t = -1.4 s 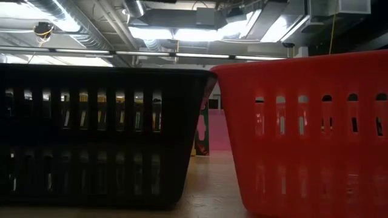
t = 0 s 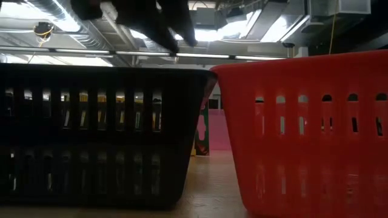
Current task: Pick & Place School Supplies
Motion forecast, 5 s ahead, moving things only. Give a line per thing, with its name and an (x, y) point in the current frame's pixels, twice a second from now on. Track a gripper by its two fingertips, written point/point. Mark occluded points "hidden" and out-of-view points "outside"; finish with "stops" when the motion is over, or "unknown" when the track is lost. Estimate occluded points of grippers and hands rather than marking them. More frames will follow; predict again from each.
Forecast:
yellow Crayola crayon box: (136, 124) (136, 124) (136, 124) (138, 125) (147, 128) (153, 105) (138, 51) (123, 49) (106, 82) (89, 116) (85, 140)
black robot gripper: (176, 52)/(194, 45) (159, 96)/(181, 91) (159, 110)/(181, 107) (154, 121)/(171, 118) (160, 124)/(165, 121) (178, 92)/(184, 90) (156, 31)/(162, 30) (142, 27)/(149, 26) (134, 60)/(142, 59) (126, 93)/(134, 92) (108, 113)/(124, 112)

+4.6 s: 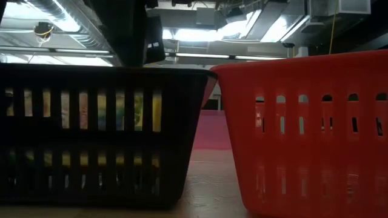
yellow Crayola crayon box: (86, 122) (85, 144) (84, 166) (84, 171) stops
black robot gripper: (124, 100)/(132, 99) (104, 116)/(122, 115) (83, 133)/(111, 131) (57, 129)/(89, 127) (58, 117)/(87, 115) (75, 116)/(101, 115) (88, 122)/(114, 121) (101, 129)/(126, 128) (102, 142)/(127, 140) (100, 152)/(121, 150) (96, 155)/(113, 153)

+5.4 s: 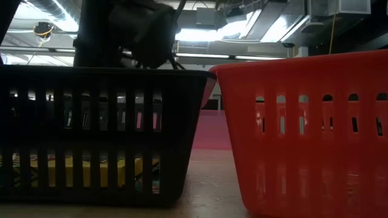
black robot gripper: (93, 142)/(103, 141) (82, 137)/(102, 136) (84, 148)/(108, 147) (85, 158)/(103, 157) (92, 153)/(102, 152) (95, 137)/(105, 135) (86, 127)/(97, 126) (74, 136)/(97, 134) (68, 138)/(95, 137) (64, 138)/(92, 137) (59, 138)/(88, 137)

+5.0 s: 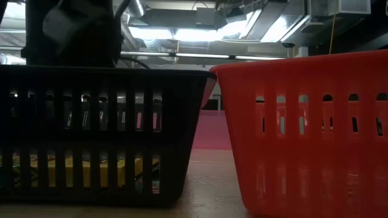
black robot gripper: (59, 138)/(88, 137) (56, 151)/(84, 150) (58, 163)/(70, 162) (59, 154)/(69, 153) (58, 136)/(69, 135) (49, 135)/(63, 135) (39, 139)/(64, 139) (33, 144)/(61, 144) (38, 153)/(55, 153) (38, 148)/(50, 148) (27, 137)/(48, 137)

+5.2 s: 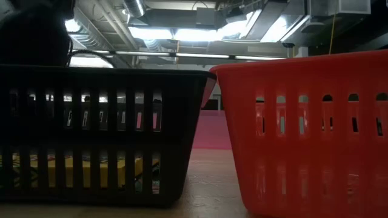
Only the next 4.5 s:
black robot gripper: (23, 133)/(47, 133) (21, 147)/(46, 147) (18, 160)/(44, 160) (20, 164)/(38, 164) (23, 165)/(33, 165) (27, 152)/(37, 152) (36, 137)/(46, 137) (60, 145)/(70, 144) (74, 148)/(86, 146) (73, 145)/(88, 143)

